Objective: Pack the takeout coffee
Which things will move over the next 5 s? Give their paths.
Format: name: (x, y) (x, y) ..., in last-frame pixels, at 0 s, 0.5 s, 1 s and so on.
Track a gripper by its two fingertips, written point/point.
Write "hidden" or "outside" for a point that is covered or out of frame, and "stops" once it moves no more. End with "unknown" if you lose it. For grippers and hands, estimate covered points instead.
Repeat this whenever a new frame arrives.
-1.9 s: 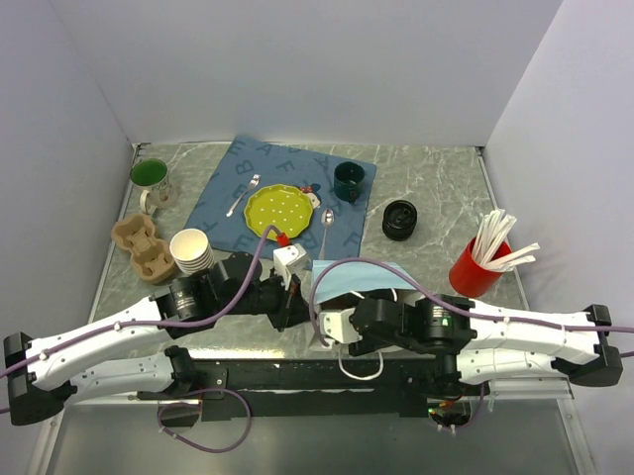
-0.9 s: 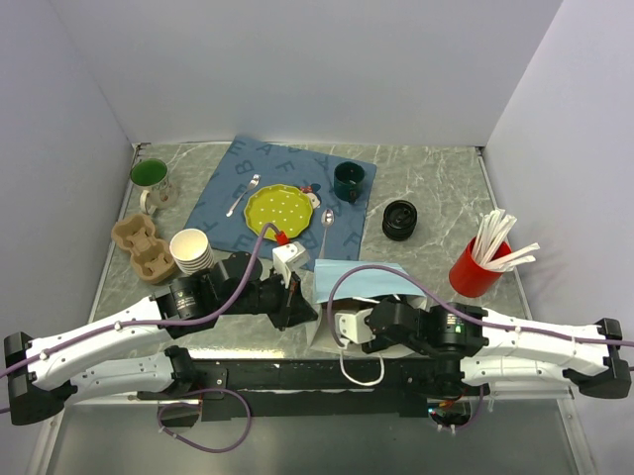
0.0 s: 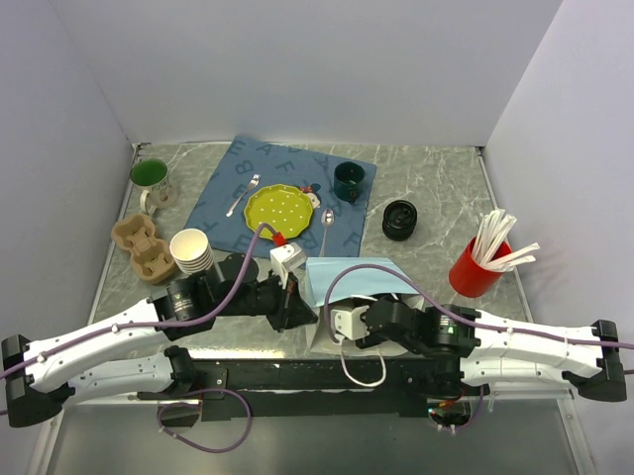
robot's right gripper: (374, 314)/(374, 286) (374, 313)/(374, 286) (376, 311)/(376, 284) (370, 313)/(371, 286) (367, 311)/(368, 284) (364, 310)/(366, 283) (361, 309)/(363, 283) (362, 310)/(364, 282) (364, 314)/(365, 279) (364, 313)/(366, 278) (360, 309)/(362, 275)

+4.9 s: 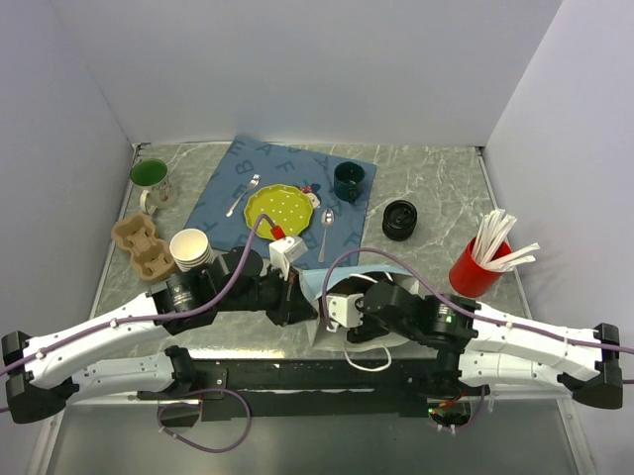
coffee cup with black lid: hidden hidden hidden hidden (383, 311) (381, 313) (376, 308) (372, 304) stops
brown cardboard cup carrier: hidden (356, 297) (357, 299) (360, 303) (360, 311) (357, 316) (355, 313) stops
robot's left gripper: (317, 314)/(317, 314) (319, 312)/(319, 312) (317, 306)/(317, 306) (315, 301)/(315, 301) (315, 304)/(315, 304) (311, 303)/(314, 303) (297, 286)/(316, 287) (286, 267)/(315, 271) (261, 247)/(294, 251) (245, 241)/(279, 249) (237, 255)/(271, 264)
robot's right gripper: (363, 312)/(364, 278) (354, 308)/(358, 275) (350, 307)/(355, 272) (342, 294)/(351, 262) (345, 314)/(349, 289) (342, 318)/(345, 299) (334, 304)/(336, 291) (331, 266)/(335, 255) (314, 205)/(322, 192) (426, 156)/(441, 156) (477, 208)/(487, 210)

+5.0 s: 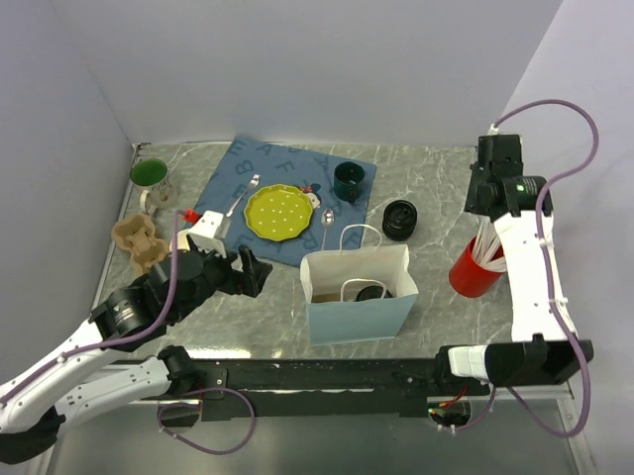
white wrapped straw: (480, 247) (480, 247) (480, 247) (480, 247) (480, 247) (480, 245) (485, 227) (482, 191) (463, 164) (413, 183) (359, 225)
robot's left gripper: (237, 255)/(270, 264) (231, 249)/(265, 258) (227, 248)/(261, 256) (217, 250)/(253, 257) (210, 252)/(247, 258) (207, 250)/(244, 257) (205, 248)/(242, 255) (206, 247)/(243, 254) (199, 239)/(235, 244) stops
robot's right gripper: (477, 207)/(487, 209) (481, 204)/(490, 204) (479, 205)/(487, 205) (479, 209)/(486, 209) (481, 211)/(485, 211) (483, 211)/(483, 211) (496, 183)/(496, 183) (508, 173)/(508, 173) (486, 127)/(486, 127) (461, 138)/(461, 138) (395, 188)/(395, 188)

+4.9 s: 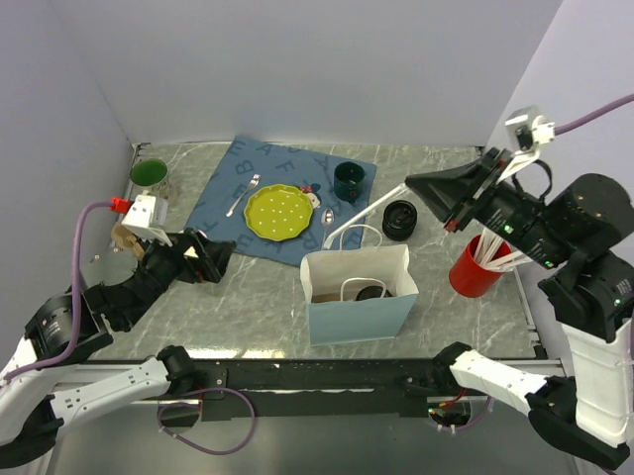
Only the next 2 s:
white wrapped straw: (364, 213) (347, 261) (337, 272) (348, 290) (363, 288)
robot's left gripper: (198, 235)/(234, 241) (194, 238)/(229, 243) (194, 242)/(227, 246) (203, 221)/(235, 229) (210, 212)/(241, 219)
robot's right gripper: (405, 174)/(405, 174) (369, 217)/(369, 217) (328, 222)/(340, 214) (361, 207)/(396, 202) (375, 204)/(410, 205)

